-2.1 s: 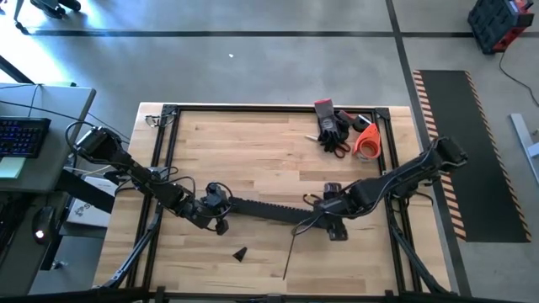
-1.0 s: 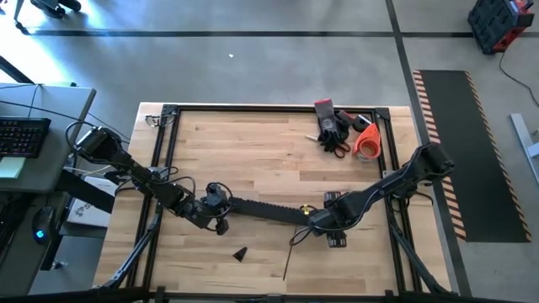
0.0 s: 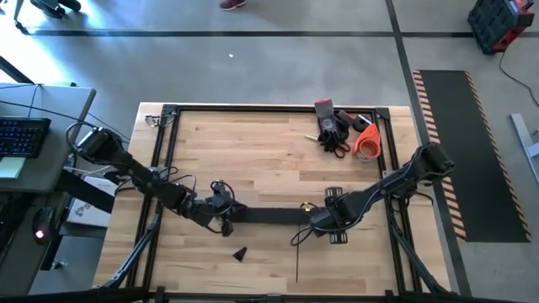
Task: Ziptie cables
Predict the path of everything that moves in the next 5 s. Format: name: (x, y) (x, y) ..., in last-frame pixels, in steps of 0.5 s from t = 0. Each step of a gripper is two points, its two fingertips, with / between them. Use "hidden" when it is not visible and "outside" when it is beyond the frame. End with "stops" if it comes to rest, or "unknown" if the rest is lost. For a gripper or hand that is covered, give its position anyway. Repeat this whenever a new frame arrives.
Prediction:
black cable sleeve with wires: (274, 215) (268, 219) (264, 220) (262, 218) (263, 218) (263, 221) (265, 222) (266, 223) (268, 223) stops
black zip tie: (298, 247) (290, 249) (282, 251) (276, 250) (276, 251) (280, 255) (280, 256) (282, 256) (284, 256) stops
robot's left gripper: (247, 206)/(247, 206) (239, 211)/(239, 211) (228, 204)/(228, 204) (220, 216)/(220, 216) (212, 211)/(212, 211) (222, 213)/(222, 213) (219, 218)/(219, 218) (214, 233)/(214, 233) (237, 217)/(237, 217) (254, 218)/(254, 218) (260, 227)/(260, 227)
robot's right gripper: (331, 223)/(330, 210) (320, 231)/(319, 218) (316, 229)/(316, 217) (310, 232)/(311, 220) (314, 232)/(314, 220) (316, 234)/(316, 222) (317, 233)/(318, 221) (317, 234)/(318, 222) (319, 235)/(320, 219) (325, 225)/(324, 209) (298, 221)/(298, 220)

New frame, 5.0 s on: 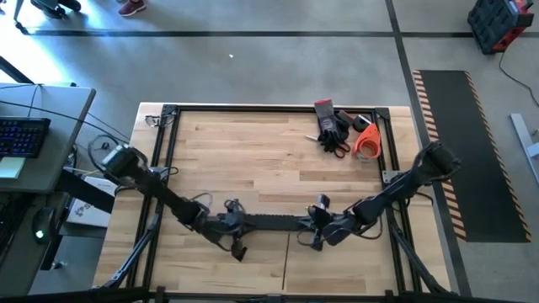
black cable sleeve with wires: (271, 222) (273, 222) (273, 221) (272, 220) (273, 207) (272, 195) (271, 185) stops
black zip tie: (286, 254) (288, 252) (289, 251) (288, 249) (288, 236) (286, 223) (284, 212) (283, 208) stops
robot's left gripper: (260, 227)/(260, 227) (255, 219)/(255, 219) (240, 220)/(240, 220) (238, 217)/(238, 217) (246, 208)/(246, 208) (243, 167)/(243, 167) (214, 155)/(214, 155) (210, 163)/(210, 163) (215, 168)/(215, 168) (217, 172)/(217, 172) (217, 172)/(217, 172)
robot's right gripper: (298, 221)/(298, 220) (300, 214)/(300, 214) (308, 222)/(308, 222) (308, 222)/(308, 222) (307, 210)/(307, 210) (301, 179)/(301, 179) (329, 174)/(329, 174) (345, 181)/(345, 181) (341, 181)/(341, 181) stops

